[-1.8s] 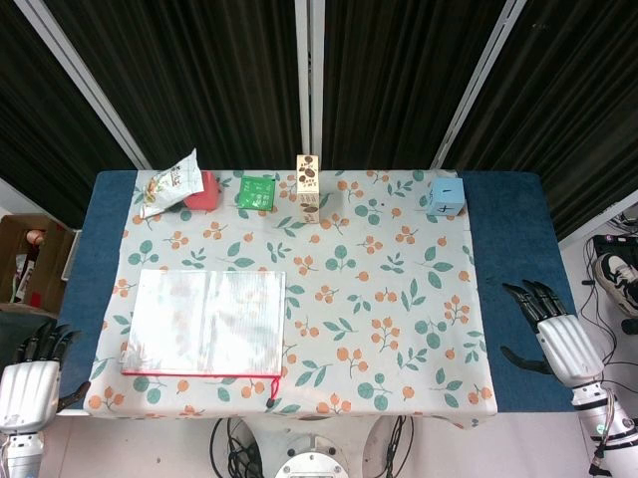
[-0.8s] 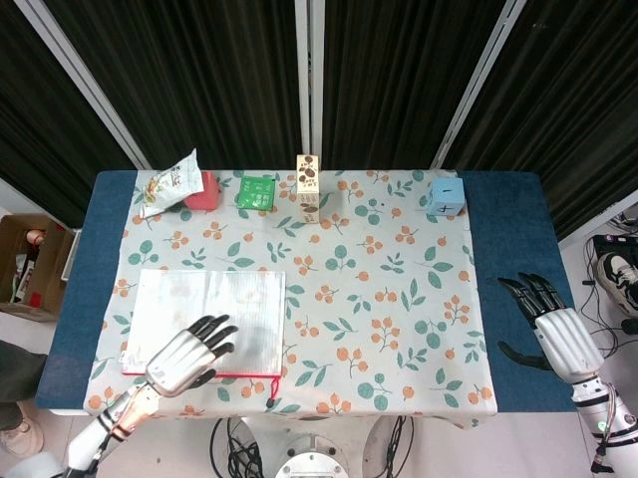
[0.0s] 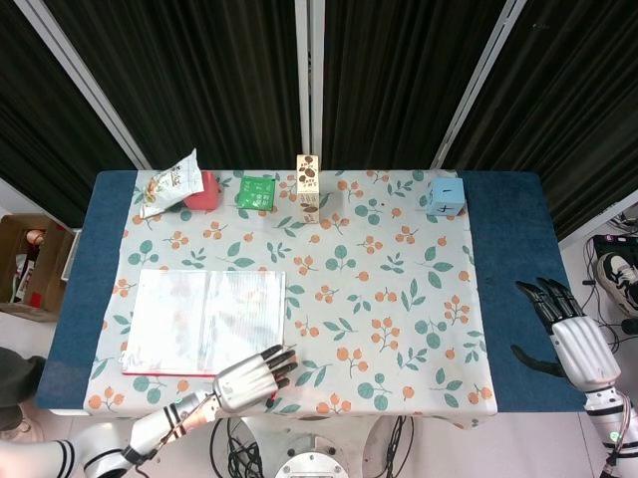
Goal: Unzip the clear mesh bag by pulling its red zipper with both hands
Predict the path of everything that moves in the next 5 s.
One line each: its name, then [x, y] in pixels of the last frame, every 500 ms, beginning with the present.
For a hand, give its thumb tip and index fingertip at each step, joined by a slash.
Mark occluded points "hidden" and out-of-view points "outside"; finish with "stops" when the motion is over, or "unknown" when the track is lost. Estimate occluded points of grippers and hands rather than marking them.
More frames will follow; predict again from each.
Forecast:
clear mesh bag with red zipper: [206, 323] [206, 323] [206, 323] [206, 323] [206, 322] [204, 318] [199, 316] [193, 313] stops
left robot hand: [274, 391]/[288, 381] [276, 390]/[292, 379] [281, 384]/[297, 377] [282, 382]/[297, 377] [281, 380]/[295, 375] [273, 367]/[282, 354] [264, 359]/[268, 344] [247, 350]/[248, 335] [236, 348]/[237, 334] [237, 348]/[238, 334] [241, 348]/[243, 334]
right robot hand: [512, 346]/[516, 282] [515, 346]/[520, 282] [519, 347]/[525, 283] [522, 346]/[528, 282] [518, 344]/[524, 279] [475, 333]/[466, 269] [389, 335]/[358, 282] [331, 334]/[289, 288] [289, 335]/[249, 298] [254, 334]/[225, 311] [243, 334]/[227, 319]

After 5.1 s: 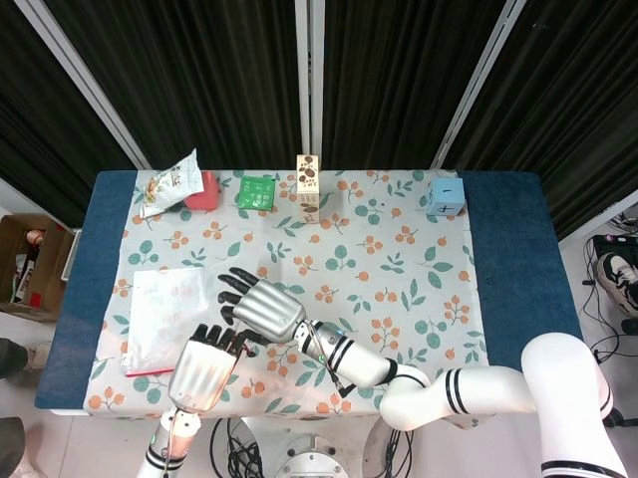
clear mesh bag with red zipper: [190, 314] [190, 314] [192, 314] [203, 313] [219, 308] [236, 302] [265, 293] [273, 291] [283, 291] [292, 295] [302, 309]
left robot hand: [242, 348]/[244, 335] [242, 347]/[244, 334] [238, 346]/[240, 333] [247, 332]/[238, 330] [246, 331]/[236, 330] [246, 334]/[236, 330] [241, 339]/[233, 334] [227, 341]/[220, 334] [215, 345]/[210, 335] [212, 347]/[208, 334] [204, 349]/[204, 300]
right robot hand: [241, 334]/[228, 321] [237, 335]/[228, 324] [236, 327]/[230, 320] [244, 314]/[238, 309] [255, 302]/[250, 297] [269, 290]/[264, 285] [301, 285]/[297, 279] [316, 285]/[312, 279] [333, 282]/[328, 276] [343, 286]/[338, 280] [357, 323]/[344, 311]

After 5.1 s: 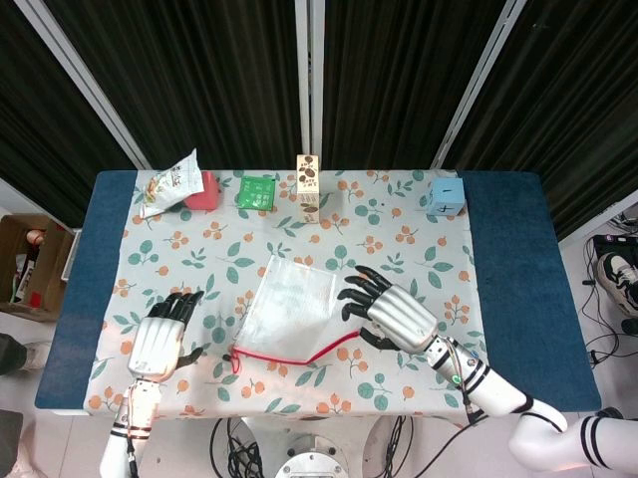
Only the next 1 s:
clear mesh bag with red zipper: [304, 312] [327, 321] [327, 321]
left robot hand: [201, 350]/[202, 292] [159, 330]/[151, 271] [111, 353]/[100, 297]
right robot hand: [361, 332]/[345, 318] [413, 358]/[380, 299] [493, 342]/[494, 278]

